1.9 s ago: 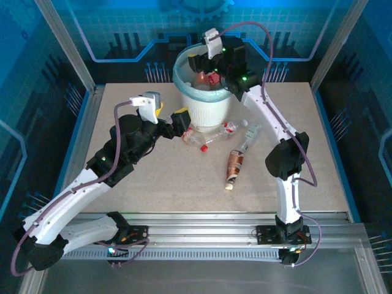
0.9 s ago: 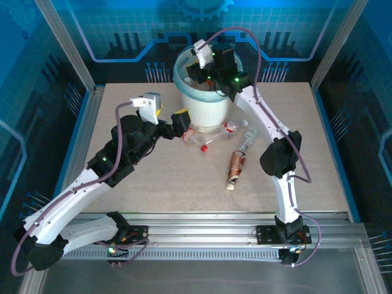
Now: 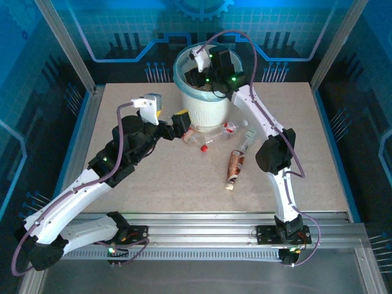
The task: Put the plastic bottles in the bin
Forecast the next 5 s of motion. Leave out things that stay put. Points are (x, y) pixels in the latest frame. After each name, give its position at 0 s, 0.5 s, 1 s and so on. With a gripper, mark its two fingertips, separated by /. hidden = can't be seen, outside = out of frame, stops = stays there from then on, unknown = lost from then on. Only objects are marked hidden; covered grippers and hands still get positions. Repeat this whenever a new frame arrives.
clear bottle with green label: (249, 138) (249, 138) (249, 138) (249, 138) (249, 138) (249, 138) (250, 137) (253, 132) (254, 114) (237, 80) (215, 59)
robot's left gripper: (162, 106)/(186, 110) (162, 106)/(186, 110) (161, 106)/(185, 110) (181, 116)/(204, 121) (216, 129)/(236, 140) (219, 135)/(238, 146) (218, 135)/(237, 147) (215, 128)/(236, 139) (202, 120)/(224, 131) (170, 111)/(196, 118) (158, 110)/(185, 114)
robot's right gripper: (186, 75)/(192, 72) (185, 75)/(192, 72) (197, 67)/(210, 61) (238, 109)/(255, 108) (260, 124)/(275, 131) (250, 125)/(263, 135) (250, 128)/(259, 135) (263, 113)/(273, 120) (258, 101)/(272, 103) (237, 64)/(254, 62) (200, 53)/(216, 48)

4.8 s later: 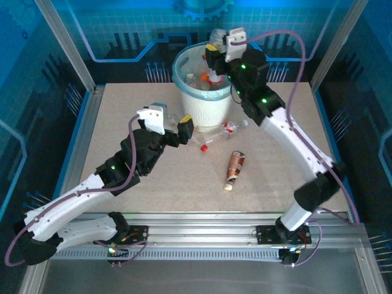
clear bottle with green label: (216, 55) (213, 65) (210, 76) (208, 83) stops
brown coffee bottle: (234, 170) (235, 170) (235, 170) (235, 170) (235, 170) (236, 170) (235, 170) (235, 170) (235, 170) (236, 166) (235, 146)
cola bottle with red cap and red label: (213, 72) (213, 73) (214, 73) (217, 72) (222, 71) hidden hidden (226, 72) stops
robot's left gripper: (161, 111)/(188, 115) (157, 110)/(184, 114) (158, 110)/(185, 115) (158, 110)/(185, 114) (157, 110)/(184, 114) (156, 111)/(183, 114) (164, 113)/(190, 118) (198, 126)/(219, 138) (204, 137)/(222, 149) (202, 136)/(221, 148) (189, 124)/(211, 134)
robot's right gripper: (212, 46)/(229, 41) (198, 64)/(215, 58) (198, 64)/(216, 58) (205, 64)/(219, 60) (203, 80)/(214, 76) (200, 77)/(212, 74) (208, 74)/(223, 71) (238, 120)/(256, 121) (233, 153)/(250, 157) (231, 161)/(242, 165) (231, 138)/(242, 140)

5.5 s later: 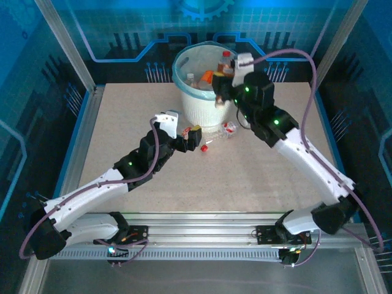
brown coffee bottle: (223, 84) (207, 75) (197, 74) (194, 73) stops
robot's left gripper: (173, 120)/(197, 126) (171, 121)/(195, 126) (173, 123)/(196, 128) (170, 124)/(194, 130) (171, 129)/(193, 140) (206, 144)/(218, 166) (221, 149)/(226, 174) (225, 144)/(231, 170) (226, 147)/(231, 173) stops
robot's right gripper: (218, 74)/(233, 72) (206, 49)/(226, 46) (202, 55)/(220, 52) (200, 71)/(217, 68) (245, 99)/(258, 101) (251, 112)/(262, 118) (249, 112)/(259, 121) (250, 115)/(258, 126) (247, 116)/(253, 127) (246, 115)/(250, 125) (243, 117)/(247, 127)

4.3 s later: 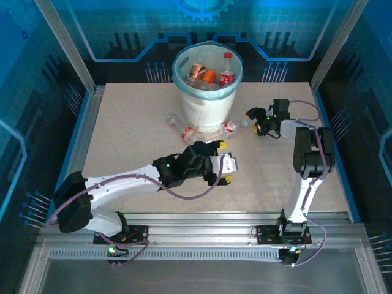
clear bottle with white cap and red-white label: (224, 131) (224, 131) (224, 131) (227, 133) (233, 133) (246, 133) (251, 130) (242, 112) (229, 89) (221, 77) (214, 71)
robot's left gripper: (226, 149)/(230, 174) (225, 149)/(230, 175) (225, 151)/(229, 176) (225, 150)/(229, 176) (227, 145)/(232, 171) (224, 134)/(234, 161) (207, 121)/(225, 147) (160, 102)/(187, 110) (142, 103)/(169, 105) (144, 108)/(170, 110) (145, 111)/(170, 113)
robot's right gripper: (246, 116)/(251, 126) (243, 116)/(247, 126) (243, 118)/(246, 127) (243, 121)/(245, 127) (255, 122)/(257, 127) (272, 116)/(275, 120) (280, 112)/(285, 115) (273, 92)/(279, 93) (250, 51)/(257, 51) (224, 36)/(230, 35) (227, 40)/(234, 40)

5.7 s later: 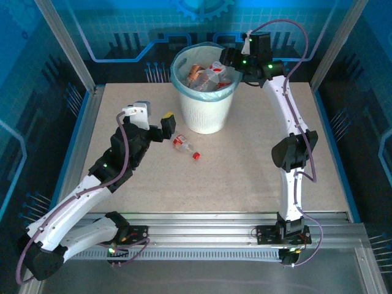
clear bottle with red cap and red-yellow label: (179, 141) (174, 145) (170, 149) (168, 151) (168, 151) (168, 150) (169, 141) (171, 92) (173, 53) (180, 57) (187, 61)
robot's left gripper: (144, 111)/(169, 113) (144, 111)/(170, 113) (144, 113)/(169, 114) (137, 124)/(159, 119) (144, 148)/(162, 137) (155, 150)/(168, 140) (157, 143)/(164, 138) (140, 71)/(150, 68) (171, 37)/(181, 40) (188, 32)/(199, 38) (189, 33)/(207, 45)
robot's right gripper: (222, 57)/(235, 62) (208, 64)/(217, 64) (207, 68)/(217, 68) (196, 78)/(209, 75) (190, 121)/(202, 115) (211, 118)/(223, 113) (213, 119)/(225, 114) (226, 105)/(239, 100) (229, 107)/(241, 102) (217, 106)/(228, 102) (217, 105)/(228, 102)

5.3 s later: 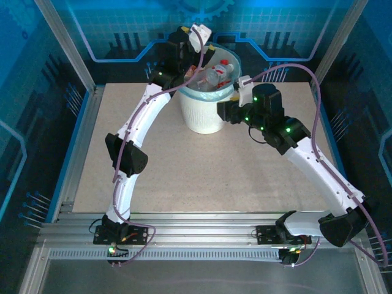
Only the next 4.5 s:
clear bottle with red cap and red-yellow label: (191, 64) (186, 61) (186, 60) (191, 62) (198, 63) (205, 65) stops
robot's left gripper: (188, 32)/(208, 46) (168, 35)/(188, 39) (155, 40)/(168, 33) (181, 46)/(192, 40) (198, 51)/(211, 49) (201, 59)/(214, 59) (197, 61)/(210, 61) (190, 46)/(206, 45) (143, 65)/(165, 64) (116, 143)/(137, 138)
robot's right gripper: (220, 104)/(231, 100) (222, 102)/(234, 99) (220, 102)/(232, 99) (220, 108)/(231, 105) (222, 113)/(234, 111) (222, 114)/(234, 111) (222, 114)/(234, 112) (223, 115)/(235, 113) (239, 108)/(256, 105) (262, 139)/(279, 140)

